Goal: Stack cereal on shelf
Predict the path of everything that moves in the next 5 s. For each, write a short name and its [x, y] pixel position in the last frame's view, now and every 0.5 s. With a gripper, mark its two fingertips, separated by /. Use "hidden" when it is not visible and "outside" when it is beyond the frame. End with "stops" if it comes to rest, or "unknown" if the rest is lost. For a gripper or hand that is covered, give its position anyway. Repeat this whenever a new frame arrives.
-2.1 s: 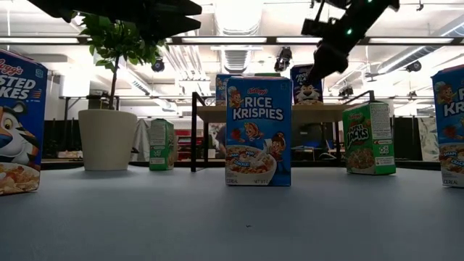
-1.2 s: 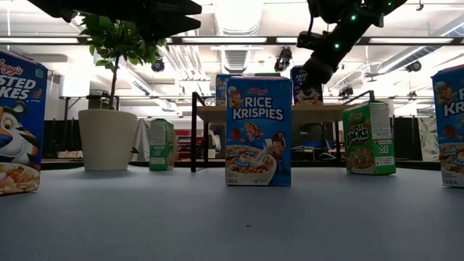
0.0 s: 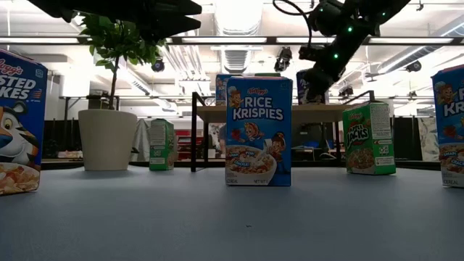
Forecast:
robot's right gripper: [310, 93]/[310, 93] [317, 96]/[317, 96] [326, 94]/[326, 94] [326, 94]/[326, 94] [319, 92]/[319, 92] [316, 89]/[316, 89] [309, 61]/[309, 61] [360, 71]/[360, 71] [360, 83]/[369, 86] [357, 103]/[369, 103] [360, 115]/[368, 113]

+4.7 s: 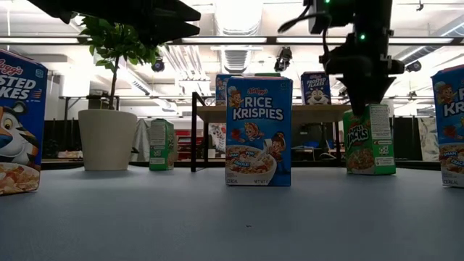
green Apple Jacks box: [369, 139] [361, 136] [348, 120] [295, 63] [280, 69] [275, 81] stops
robot's left gripper: [199, 31]/[199, 19] [199, 31]/[199, 19] [199, 30]/[199, 18] [199, 29]/[199, 18] [199, 29]/[199, 18] [199, 29]/[199, 18] [199, 29]/[199, 18] [203, 12]/[202, 5] stops
robot's right gripper: [359, 114]/[369, 111] [360, 109]/[366, 108] [350, 90]/[355, 92] [301, 31]/[304, 35] [286, 63]/[284, 61] [280, 66]/[278, 63] [280, 56]/[278, 53] [307, 37]/[306, 38] [298, 66]/[298, 66] [292, 73]/[292, 73] [292, 68]/[292, 68]

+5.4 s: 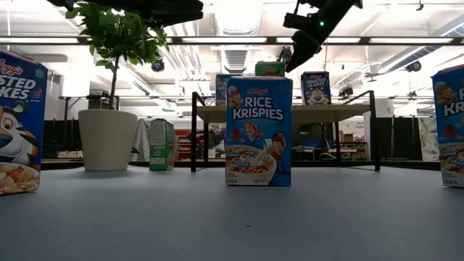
blue Rice Krispies box: [259, 131] [259, 131] [259, 131] [259, 131] [259, 131] [259, 131] [259, 131] [255, 118] [238, 63] [231, 61] [230, 74]
robot's left gripper: [202, 15]/[202, 8] [202, 16]/[201, 9] [205, 23]/[204, 17] [207, 15]/outside [234, 35]/[229, 14] [251, 95]/[252, 86] [251, 98]/[251, 91] [251, 97]/[251, 92] [230, 29]/[227, 27] [227, 45]/[226, 44] [226, 67]/[226, 67]
robot's right gripper: [289, 67]/[289, 67] [299, 69]/[299, 69] [300, 40]/[300, 40] [321, 51]/[321, 51] [315, 32]/[315, 32] [323, 33]/[323, 33] [323, 38]/[323, 38] stops

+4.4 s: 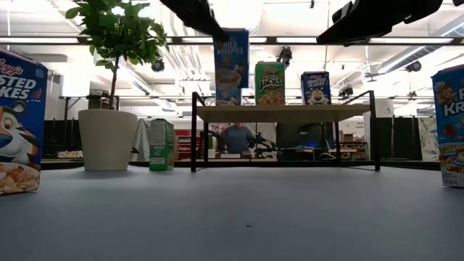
blue Rice Krispies box: [231, 59] [230, 71] [228, 84] stops
robot's left gripper: [228, 40]/[227, 39] [226, 66]/[226, 66] [225, 71]/[226, 71] [224, 69]/[225, 69] [227, 56]/[228, 55] [230, 67]/[231, 68] [232, 67]/[232, 67] [228, 52]/[228, 52] [220, 77]/[220, 77] stops

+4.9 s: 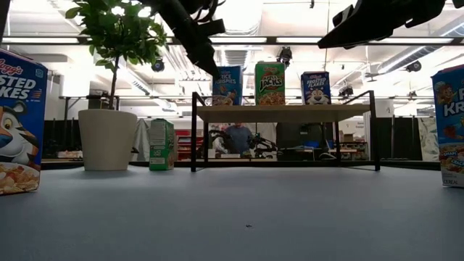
blue Rice Krispies box: [453, 126] [453, 126] [453, 126] [453, 126] [453, 126] [453, 126] [453, 126] [453, 126] [453, 126] [419, 115] [384, 104]
robot's left gripper: [219, 77]/[219, 77] [237, 68]/[237, 68] [239, 67]/[239, 67] [238, 66]/[239, 66] [239, 65]/[239, 65] [241, 48]/[241, 48] [237, 3]/[237, 2] [220, 11]/[220, 10] [220, 7]/[220, 6] [220, 7]/[220, 7] [224, 13]/[224, 12]
robot's right gripper: [325, 43]/[324, 43] [325, 43]/[324, 43] [325, 43]/[324, 43] [325, 43]/[324, 43] [325, 43]/[324, 43] [325, 42]/[325, 42] [341, 6]/[341, 6] outside outside outside outside

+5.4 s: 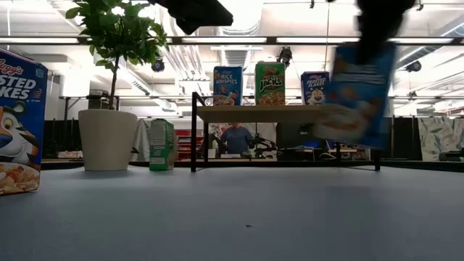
blue Rice Krispies box: [357, 95] [282, 71] [255, 58] [254, 52] [256, 46] [240, 40] [228, 66] [225, 69] [223, 70] [233, 23] [233, 4]
robot's left gripper: [231, 22]/[230, 19] [240, 52]/[238, 37] [244, 53]/[239, 35] [241, 55]/[238, 46] [245, 46]/[243, 39] [227, 39]/[229, 37] [219, 65]/[222, 64] [216, 68]/[221, 66] [216, 65]/[221, 62] outside outside
robot's right gripper: [365, 66]/[364, 70] [291, 49]/[288, 51] [276, 41]/[272, 42] [270, 35]/[267, 36] [266, 6]/[260, 11] outside outside outside outside outside outside

